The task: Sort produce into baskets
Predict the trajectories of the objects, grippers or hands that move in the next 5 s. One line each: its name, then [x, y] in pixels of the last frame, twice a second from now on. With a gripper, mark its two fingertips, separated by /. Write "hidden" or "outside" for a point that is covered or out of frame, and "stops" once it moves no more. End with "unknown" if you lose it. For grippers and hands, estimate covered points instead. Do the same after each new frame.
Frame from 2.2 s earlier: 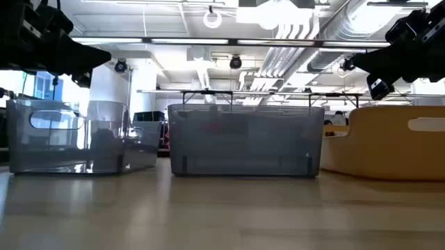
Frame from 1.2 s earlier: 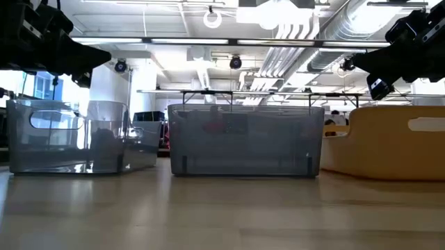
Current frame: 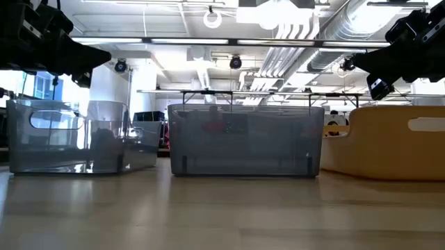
robot's left gripper: [111, 58]/[111, 58] [111, 58]/[111, 58] [115, 9]/[115, 9] [155, 15]/[155, 15] [140, 84]/[146, 83] [131, 122]/[138, 124] [117, 137]/[121, 144] [113, 143]/[117, 150] [114, 143]/[116, 147] [150, 85]/[156, 81] [208, 57]/[211, 42]

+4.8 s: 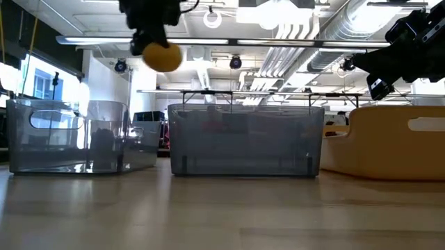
orange: [162, 56] [196, 90] [230, 124] [272, 145] [279, 151] stops
yellow lemon: hidden hidden hidden hidden hidden hidden hidden hidden hidden [283, 66] [267, 82]
robot's left gripper: [165, 63]/[168, 50] [224, 65]/[226, 50] [211, 82]/[216, 59] [202, 50]/[208, 27] [178, 51]/[189, 37] [176, 44]/[187, 32] [162, 41]/[172, 29] [161, 42]/[170, 30] [164, 39]/[173, 26] [175, 26]/[184, 9] [182, 10]/outside
robot's right gripper: [353, 65]/[353, 65] [353, 65]/[353, 65] [353, 65]/[353, 65] [353, 65]/[353, 65] [358, 24]/[358, 25] [331, 87]/[338, 93] [347, 146]/[368, 145] [345, 158]/[363, 154] [347, 143]/[353, 142] [274, 59]/[277, 75] [262, 83]/[263, 100]

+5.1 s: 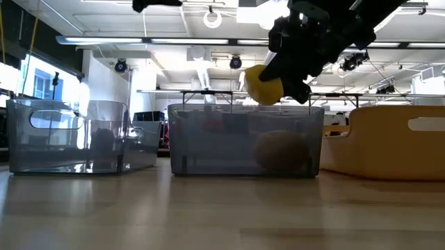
yellow lemon: [264, 85] [271, 147] stops
yellow lemon: hidden hidden hidden hidden hidden hidden [8, 21] [104, 29] [231, 58] [226, 144] [226, 153]
robot's left gripper: [182, 4]/outside outside outside outside outside outside outside [139, 29]/[144, 15] [236, 55]/[243, 41] [226, 81]/[239, 65] [204, 19]/outside
robot's right gripper: [261, 83]/[262, 99] [271, 89]/[278, 116] [254, 10]/[255, 54] [321, 20]/[312, 65] [322, 16]/[315, 64] [323, 16]/[314, 64] [318, 20]/[313, 66] [313, 21]/[315, 68] [302, 25]/[306, 68] [299, 28]/[304, 69] outside/[335, 49]

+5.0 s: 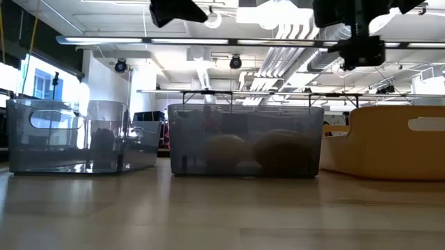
yellow lemon: [226, 153] [224, 153] [223, 153] [223, 153] [223, 153] [223, 153] [223, 153] [221, 153] [211, 152] [201, 152] [200, 152]
yellow lemon: hidden hidden hidden hidden hidden hidden [340, 45] [253, 90] [244, 130] [239, 151] [240, 151]
robot's left gripper: [204, 19]/outside [195, 23]/outside [195, 27]/outside [192, 31]/[198, 2] [191, 32]/[197, 4] outside outside outside outside outside outside
robot's right gripper: outside/[335, 49] outside outside outside outside outside [283, 30]/[290, 54] [244, 79]/[254, 97] [241, 83]/[255, 104] [267, 78]/[278, 105] [372, 79]/[357, 104]

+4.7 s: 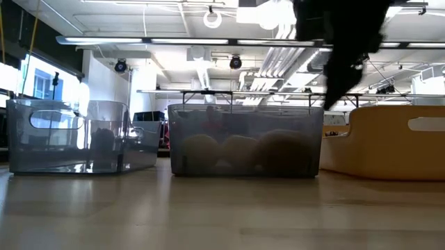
orange: hidden hidden hidden hidden hidden [97, 22] [182, 47] [221, 98] [218, 150] stops
robot's left gripper: outside outside outside outside outside [61, 35]/[58, 6] [229, 53]/[240, 33] [227, 86]/[241, 66] [217, 75]/[228, 43] [203, 23]/outside [200, 25]/[211, 2]
robot's right gripper: [332, 89]/[330, 111] [362, 72]/[353, 99] [345, 69]/[337, 96] [345, 70]/[338, 96] [348, 71]/[339, 97] [347, 2]/[343, 46] outside/[337, 38] [335, 2]/[338, 40] [370, 3]/[369, 49] outside outside

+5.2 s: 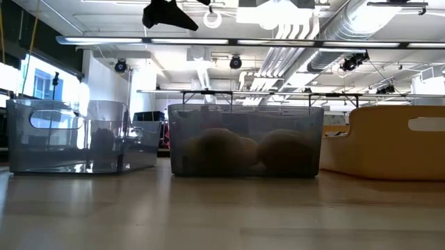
dark avocado: hidden hidden hidden hidden hidden hidden [435, 45] [408, 77] [421, 118] [422, 130] [423, 141]
robot's left gripper: [197, 28]/[208, 5] [197, 28]/[209, 4] [197, 28]/[209, 4] [197, 28]/[209, 4] [197, 28]/[209, 5] [199, 24]/outside [198, 21]/outside [184, 0]/outside outside outside [178, 18]/[189, 1]
robot's right gripper: outside outside outside outside outside outside [444, 51]/outside [407, 73]/[412, 78] [404, 69]/[419, 81] [352, 89]/[390, 89] [328, 107]/[358, 102]

